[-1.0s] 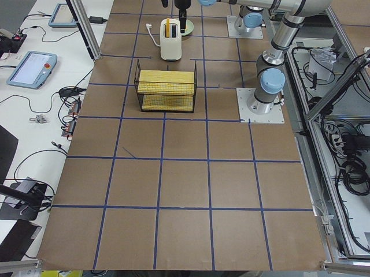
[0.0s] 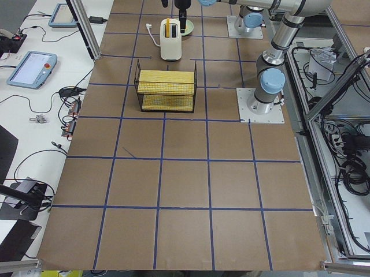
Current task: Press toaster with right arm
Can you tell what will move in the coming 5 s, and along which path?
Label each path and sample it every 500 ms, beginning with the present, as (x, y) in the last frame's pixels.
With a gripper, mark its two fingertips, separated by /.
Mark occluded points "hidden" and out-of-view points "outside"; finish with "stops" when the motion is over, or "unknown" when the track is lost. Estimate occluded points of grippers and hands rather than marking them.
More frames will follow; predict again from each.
left gripper: outside outside outside outside (166, 13)/(169, 13) (167, 17)/(170, 17) (168, 21)/(171, 21) (168, 23)/(171, 23) (168, 24)/(171, 24) stops

